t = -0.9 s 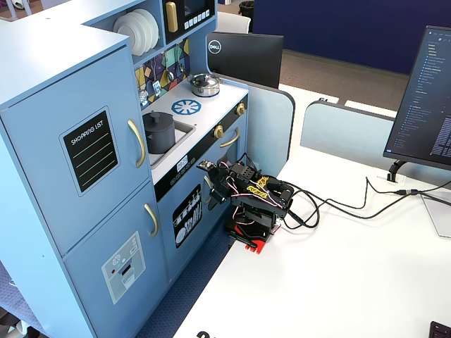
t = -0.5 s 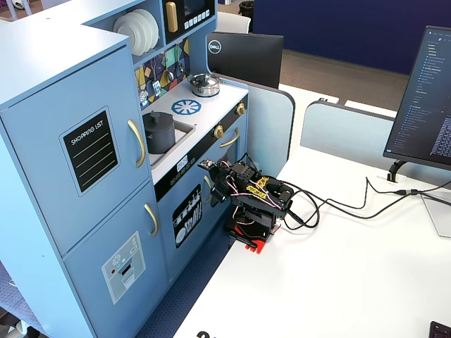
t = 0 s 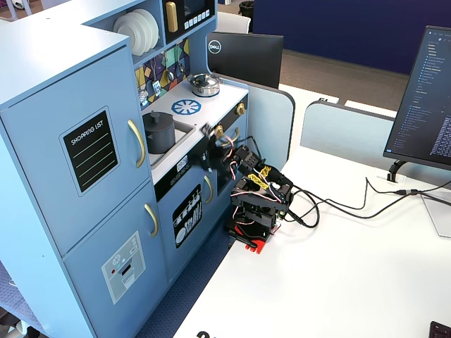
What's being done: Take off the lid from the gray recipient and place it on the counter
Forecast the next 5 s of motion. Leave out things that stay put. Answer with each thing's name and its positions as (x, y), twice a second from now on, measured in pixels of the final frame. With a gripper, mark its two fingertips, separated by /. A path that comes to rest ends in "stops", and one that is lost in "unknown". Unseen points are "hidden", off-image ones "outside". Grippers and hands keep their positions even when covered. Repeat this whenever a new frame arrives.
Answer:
gray pot lid: (158, 121) (158, 121) (158, 121) (158, 121) (158, 121) (166, 106) (186, 99) (196, 106) (197, 115) stops
black robot gripper: (188, 161)/(191, 157) (167, 128)/(178, 118) (157, 127)/(169, 117) (149, 126)/(160, 116) (146, 123)/(152, 117) (160, 106)/(162, 102) (183, 96)/(185, 93) (192, 104)/(196, 101) (192, 114)/(197, 111) (196, 134)/(202, 129) (200, 153)/(207, 146)

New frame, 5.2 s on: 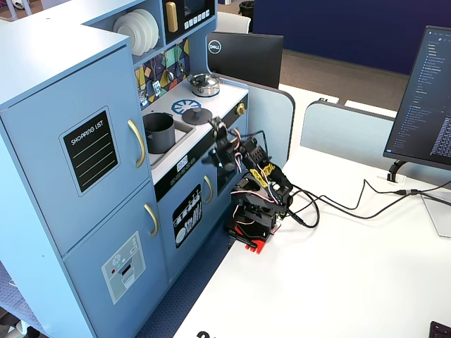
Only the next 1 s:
black robot gripper: (202, 161)/(209, 154) (205, 182)/(208, 175) (209, 203)/(207, 197)

